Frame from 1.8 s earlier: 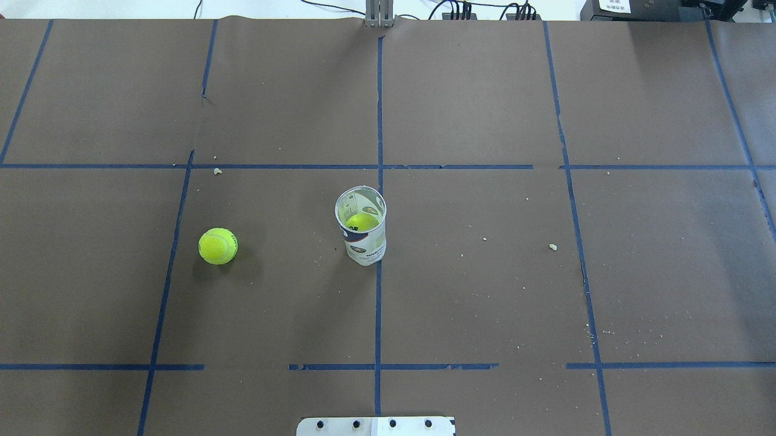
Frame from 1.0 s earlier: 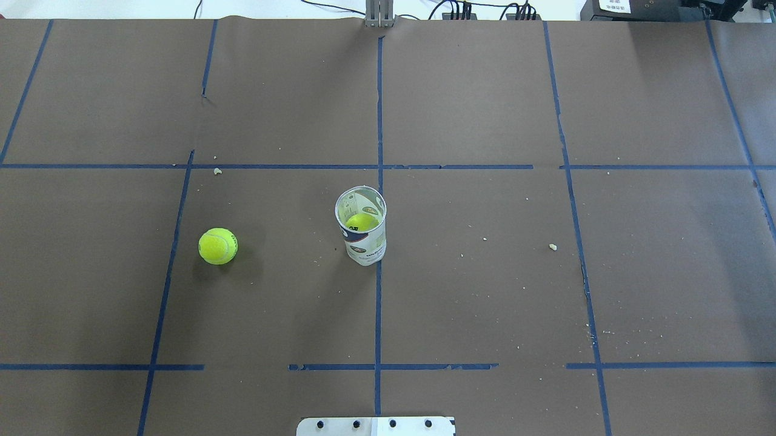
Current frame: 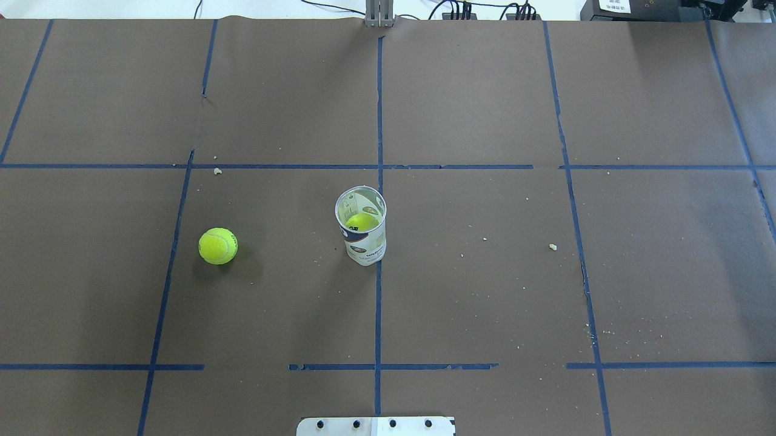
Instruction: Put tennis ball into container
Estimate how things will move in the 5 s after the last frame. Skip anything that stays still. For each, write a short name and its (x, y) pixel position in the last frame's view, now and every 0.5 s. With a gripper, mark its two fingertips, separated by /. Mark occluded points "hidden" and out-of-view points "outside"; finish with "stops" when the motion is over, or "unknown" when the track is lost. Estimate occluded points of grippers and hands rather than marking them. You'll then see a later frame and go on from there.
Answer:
yellow tennis ball: (218, 246) (218, 246) (218, 246) (218, 246) (218, 246) (218, 246) (218, 246) (218, 246) (213, 237) (204, 221) (195, 205)
robot's left gripper: outside outside (30, 171)/(81, 168) (137, 204)/(186, 196) (189, 223)/(237, 213) (197, 235)/(243, 226) (197, 243)/(242, 235) (198, 248)/(243, 240) (200, 250)/(242, 242) (209, 246)/(240, 241) (187, 218)/(224, 212)

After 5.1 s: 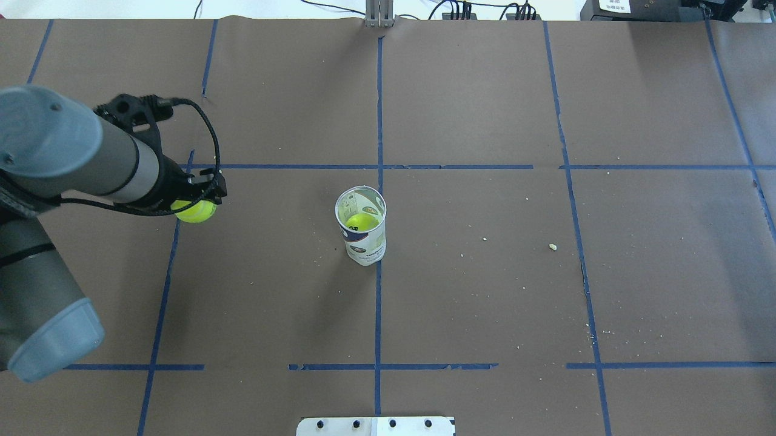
yellow tennis ball: (194, 202) (205, 171) (269, 179) (313, 189) (356, 200) (359, 206) (361, 212) stops
robot's left gripper: (182, 208)/(219, 200) (183, 178)/(226, 166) (254, 187)/(295, 172) (315, 183)/(354, 167) (341, 206)/(380, 192) (338, 213)/(377, 199) (331, 214)/(383, 195) (321, 214)/(378, 194) (225, 170)/(285, 163) (54, 96)/(111, 106) outside

